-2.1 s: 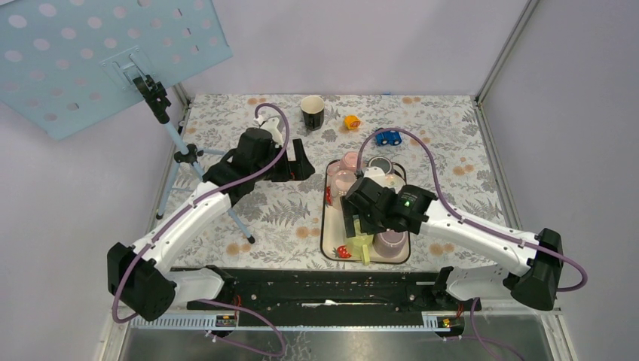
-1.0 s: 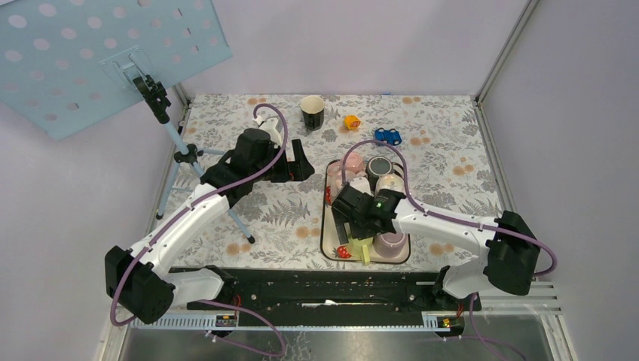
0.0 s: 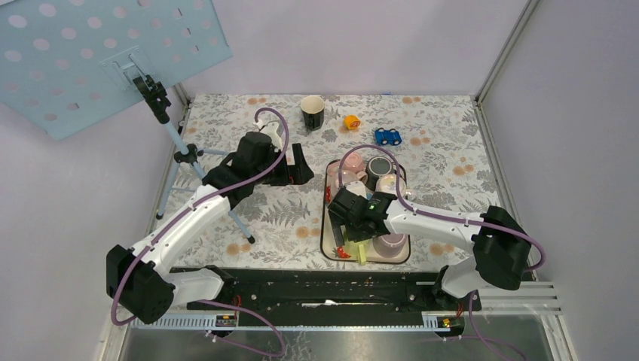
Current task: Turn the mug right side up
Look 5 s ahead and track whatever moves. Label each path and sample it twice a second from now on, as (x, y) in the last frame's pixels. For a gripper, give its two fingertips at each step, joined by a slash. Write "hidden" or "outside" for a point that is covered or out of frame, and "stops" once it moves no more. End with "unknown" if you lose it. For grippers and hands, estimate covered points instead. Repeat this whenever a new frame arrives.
yellow mug: (357, 242) (357, 242) (356, 242) (356, 242) (356, 241) (352, 235) (347, 229) (339, 210) (327, 179) (319, 166) (312, 158)
robot's left gripper: (287, 175)/(313, 174) (287, 179)/(312, 176) (288, 180)/(313, 177) (288, 183)/(313, 180) (289, 184)/(313, 181) (289, 184)/(313, 182) (288, 191)/(311, 187) (285, 197)/(307, 191) (292, 190)/(308, 181) (302, 189)/(312, 179) (307, 186)/(313, 175)
robot's right gripper: (342, 241)/(370, 233) (343, 240)/(373, 236) (342, 236)/(371, 233) (342, 236)/(371, 234) (342, 238)/(371, 233) (343, 238)/(370, 233) (337, 230)/(364, 228) (325, 205)/(353, 206) (321, 171)/(346, 177) (309, 152)/(327, 161) (304, 148)/(316, 158)

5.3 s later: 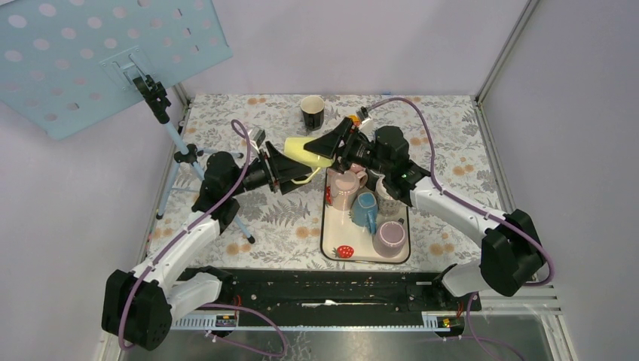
yellow mug: (308, 153) (308, 152) (308, 151) (309, 150) (312, 149) (316, 151) (313, 148) (302, 134) (302, 142) (299, 145) (288, 135)
robot's left gripper: (311, 178)/(312, 168) (312, 174)/(311, 167) (316, 177)/(316, 171) (316, 173)/(315, 171) (317, 169)/(317, 167) (318, 174)/(318, 172) (316, 172)/(317, 171) (305, 160)/(306, 158) (294, 161)/(297, 160) (296, 163)/(300, 162) (285, 152)/(289, 151)
robot's right gripper: (305, 146)/(314, 157) (309, 143)/(316, 154) (309, 144)/(316, 155) (308, 142)/(314, 154) (310, 139)/(316, 151) (310, 146)/(317, 157) (311, 150)/(319, 159) (314, 160)/(323, 168) (335, 172)/(353, 175) (351, 181)/(374, 181) (356, 184)/(381, 183)

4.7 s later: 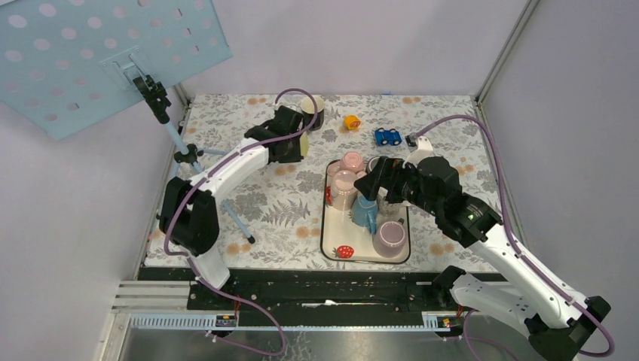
yellow mug: (296, 143) (281, 128) (282, 124) (284, 121) (286, 119) (286, 119) (286, 119) hidden hidden hidden (286, 119)
robot's left gripper: (293, 159)/(296, 158) (280, 146)/(284, 145) (285, 136)/(289, 135) (285, 136)/(289, 136) (277, 134)/(298, 131) (272, 126)/(298, 123) (278, 125)/(305, 123) (295, 143)/(322, 144) (301, 155)/(328, 157) stops
robot's right gripper: (355, 182)/(380, 182) (357, 183)/(382, 182) (357, 185)/(382, 184) (357, 186)/(382, 184) (356, 186)/(382, 184) (357, 186)/(382, 186) (363, 193)/(390, 194) (376, 207)/(406, 211) (375, 218)/(405, 220) (363, 216)/(386, 213) (360, 216)/(376, 213)

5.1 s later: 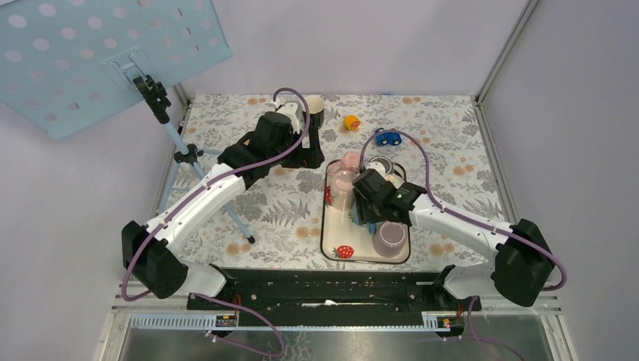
blue mug: (364, 210) (364, 212) (363, 212) (363, 212) (362, 210) (358, 204) (347, 189) (340, 176) (331, 161) (325, 152) (320, 148)
robot's left gripper: (296, 156)/(323, 158) (296, 156)/(323, 158) (296, 158)/(323, 160) (294, 170)/(321, 170) (297, 184)/(322, 182) (301, 192)/(323, 186) (311, 197)/(327, 190) (316, 196)/(327, 187) (324, 190)/(328, 180) (325, 184)/(326, 175) (325, 177)/(324, 172)
robot's right gripper: (360, 217)/(375, 214) (361, 222)/(371, 219) (365, 223)/(371, 222) (366, 223)/(371, 222) (365, 221)/(371, 220) (361, 214)/(367, 214) (350, 199)/(356, 199) (341, 189)/(346, 189) (329, 176)/(333, 177) (322, 166)/(325, 168) (317, 163)/(318, 165)

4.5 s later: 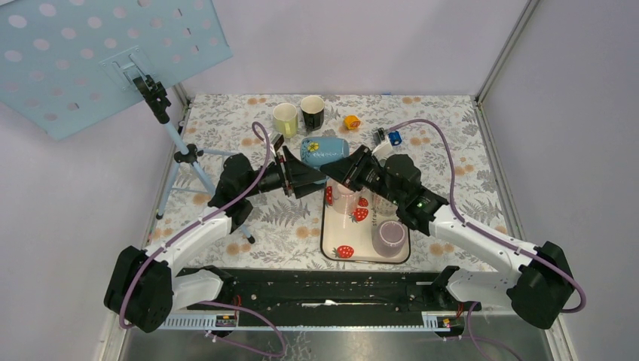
blue mug: (324, 152) (320, 148) (321, 147) (322, 147) (323, 149) (322, 144) (310, 148) (297, 152) (287, 156) hidden hidden
robot's left gripper: (325, 183)/(326, 174) (325, 177)/(324, 173) (325, 175)/(325, 173) (326, 176)/(326, 174) (325, 177)/(325, 175) (324, 172)/(325, 170) (318, 170)/(320, 169) (300, 178)/(304, 177) (283, 177)/(287, 176) (272, 169)/(276, 168) (269, 164)/(273, 163)
robot's right gripper: (321, 167)/(324, 168) (317, 163)/(318, 165) (317, 163)/(318, 165) (317, 164)/(318, 166) (316, 166)/(323, 171) (315, 169)/(328, 177) (324, 176)/(339, 182) (338, 182)/(360, 186) (343, 186)/(367, 188) stops

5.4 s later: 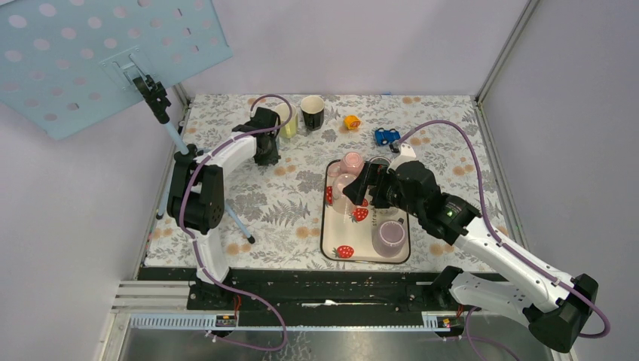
mauve mug: (389, 238) (389, 238) (389, 238) (389, 238) (389, 238) (389, 238) (389, 238) (386, 239) (378, 239) (365, 238) (363, 237)
robot's left gripper: (269, 164)/(273, 163) (270, 164)/(273, 163) (269, 163)/(274, 162) (266, 163)/(279, 161) (256, 165)/(281, 160) (261, 162)/(288, 158) (272, 162)/(300, 161) (276, 163)/(303, 163) (277, 163)/(304, 163) (278, 165)/(304, 165) (280, 177)/(306, 178)
robot's right gripper: (344, 189)/(369, 191) (344, 189)/(369, 191) (343, 190)/(368, 191) (343, 190)/(368, 191) (344, 190)/(368, 191) (354, 191)/(381, 193) (377, 209)/(406, 216) (382, 218)/(411, 227) (369, 221)/(396, 229) (354, 219)/(381, 226) (351, 222)/(378, 218)

